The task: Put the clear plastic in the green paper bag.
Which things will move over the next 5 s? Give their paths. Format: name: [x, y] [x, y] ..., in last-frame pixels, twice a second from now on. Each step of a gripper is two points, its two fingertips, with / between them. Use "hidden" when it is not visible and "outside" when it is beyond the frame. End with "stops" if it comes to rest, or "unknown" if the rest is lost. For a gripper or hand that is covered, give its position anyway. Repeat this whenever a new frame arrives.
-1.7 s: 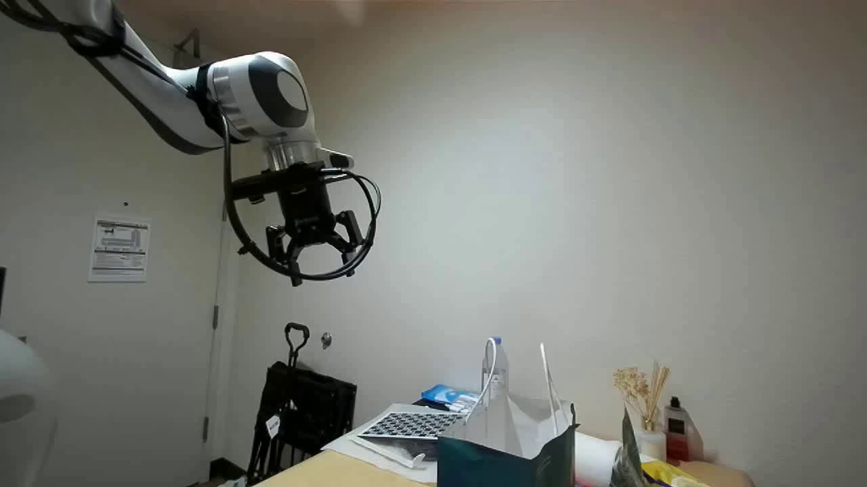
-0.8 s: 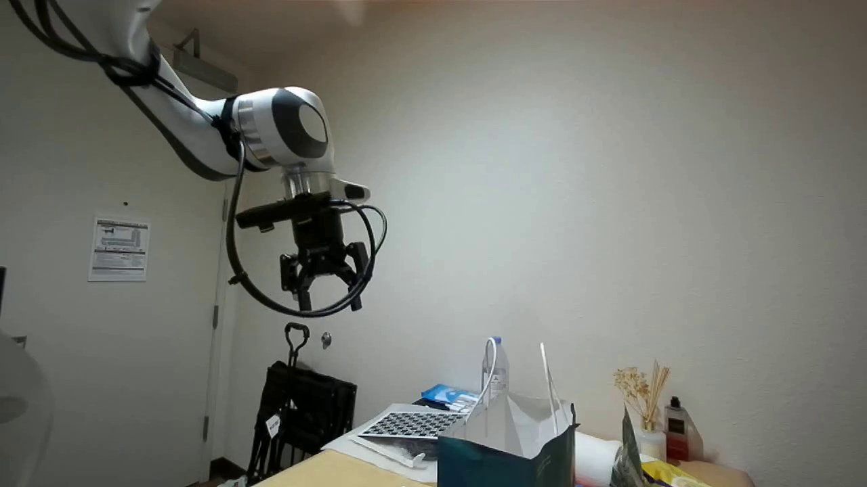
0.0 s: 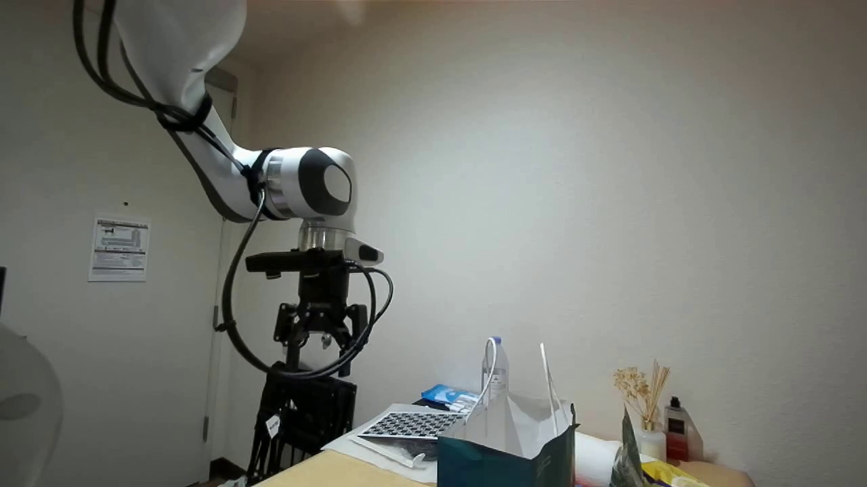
gripper: [342, 376]/[295, 373] [317, 455]/[278, 441] [327, 449]/[294, 435] [354, 462]/[333, 450] [355, 475]/[334, 462] outside outside outside outside outside outside

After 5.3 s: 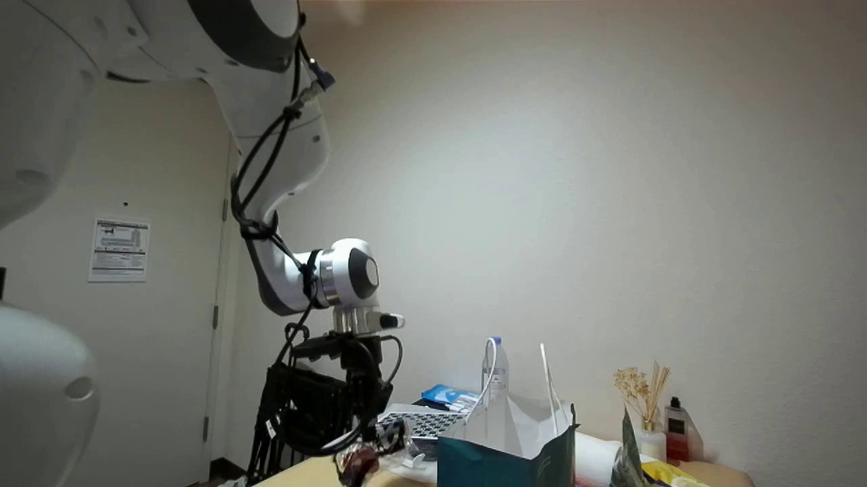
clear plastic bag with red and black contents: [368, 455] [385, 424] [401, 394] [437, 381] [451, 349] [482, 308] [516, 304] [509, 342] [505, 364] [512, 376] hidden
gripper: [370, 442]/[370, 442] [371, 429]/[370, 429] [400, 379]/[400, 379] [433, 363]/[433, 363] [444, 332]/[443, 333] [476, 289]/[477, 289] [510, 294]/[510, 294] [503, 329]/[503, 329] [501, 349]/[501, 349] [509, 364]/[509, 364] [506, 359]/[515, 359]

